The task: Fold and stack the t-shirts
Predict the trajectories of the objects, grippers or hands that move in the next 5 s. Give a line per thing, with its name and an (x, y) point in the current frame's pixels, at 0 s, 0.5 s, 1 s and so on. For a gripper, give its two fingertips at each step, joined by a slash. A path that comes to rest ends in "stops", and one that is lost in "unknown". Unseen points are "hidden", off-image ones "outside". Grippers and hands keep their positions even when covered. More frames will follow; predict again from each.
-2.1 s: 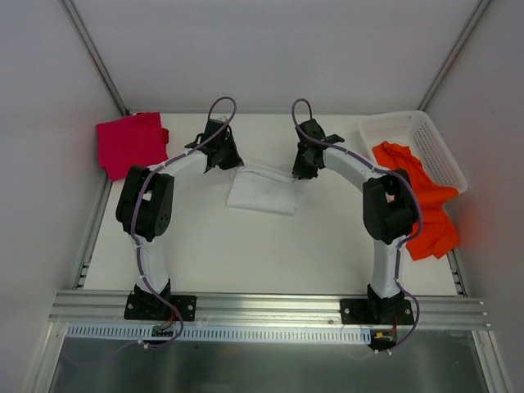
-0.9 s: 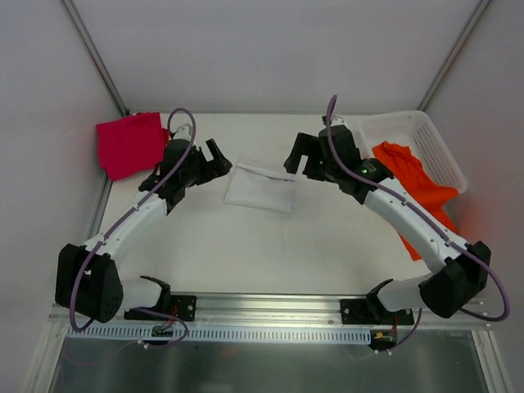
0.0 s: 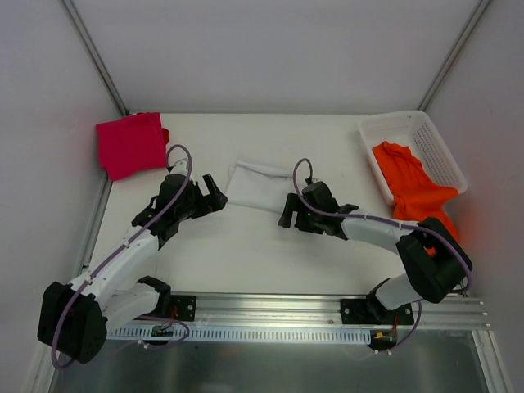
white t-shirt: (262, 186) (262, 186) (262, 186) (263, 185) (264, 184) (264, 183) (267, 181) (271, 176) (266, 177) (266, 177) (270, 174)
robot's left gripper: (201, 205)/(226, 198) (202, 206)/(226, 198) (201, 208)/(226, 200) (201, 214)/(225, 207) (201, 217)/(225, 210) (228, 220)/(247, 205) (250, 201)/(260, 180) (236, 194)/(238, 193) (214, 189)/(230, 185) (234, 208)/(248, 190) (254, 194)/(261, 177)
robot's right gripper: (279, 222)/(302, 226) (276, 195)/(302, 198) (248, 183)/(263, 184) (253, 180)/(267, 182) (275, 149)/(288, 154) (305, 155)/(320, 162) (331, 172)/(348, 178) (332, 192)/(349, 198) (332, 194)/(348, 200) (333, 199)/(350, 205) (340, 207)/(358, 213)

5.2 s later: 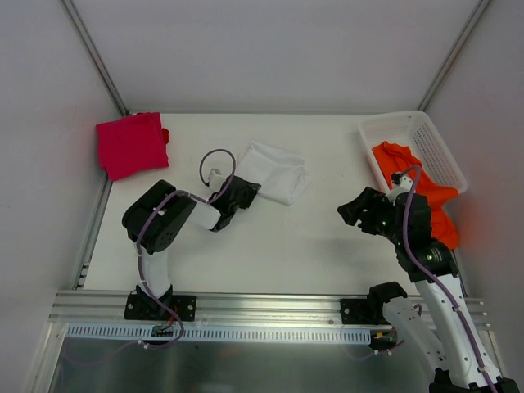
white t-shirt: (272, 172) (268, 167) (265, 161) (264, 161) (264, 161) (268, 158) (267, 153) (235, 152) (203, 151) (179, 146) (168, 141)
robot's left gripper: (256, 190)/(259, 185) (248, 182)/(249, 180) (208, 178)/(232, 169) (225, 192)/(242, 176) (248, 186)/(261, 168) (260, 178)/(260, 177) (258, 162)/(259, 162) (219, 149)/(221, 149) (177, 149)/(178, 149) (160, 131)/(161, 131) (148, 121)/(149, 121)
robot's right gripper: (340, 208)/(358, 214) (340, 209)/(358, 214) (337, 212)/(355, 217) (338, 215)/(356, 221) (340, 218)/(358, 223) (342, 220)/(360, 226) (343, 222)/(361, 227) (346, 223)/(364, 227) (348, 231)/(366, 234) (345, 232)/(363, 236) (340, 230)/(358, 235)

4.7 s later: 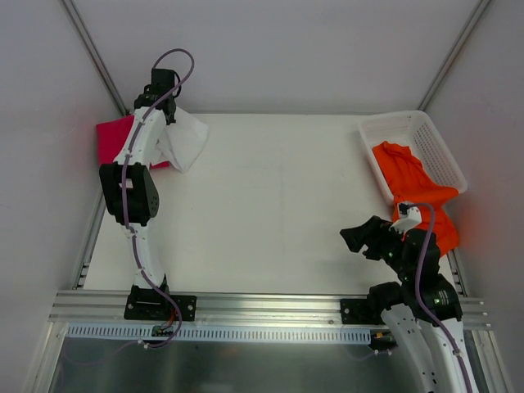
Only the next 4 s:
white t-shirt: (176, 139) (161, 143) (144, 145) stops
robot's left gripper: (157, 121)/(158, 121) (137, 132)/(138, 132) (102, 146)/(107, 144) (94, 160)/(118, 145) (101, 139)/(127, 120) (147, 129)/(176, 115) (185, 155)/(212, 153) (182, 176)/(209, 177) (206, 181)/(225, 189)
robot's right gripper: (342, 231)/(360, 235) (340, 230)/(357, 234) (339, 231)/(357, 236) (338, 232)/(356, 237) (337, 233)/(355, 238) (341, 234)/(363, 238) (347, 237)/(370, 237) (330, 230)/(349, 227) (323, 199)/(339, 196)

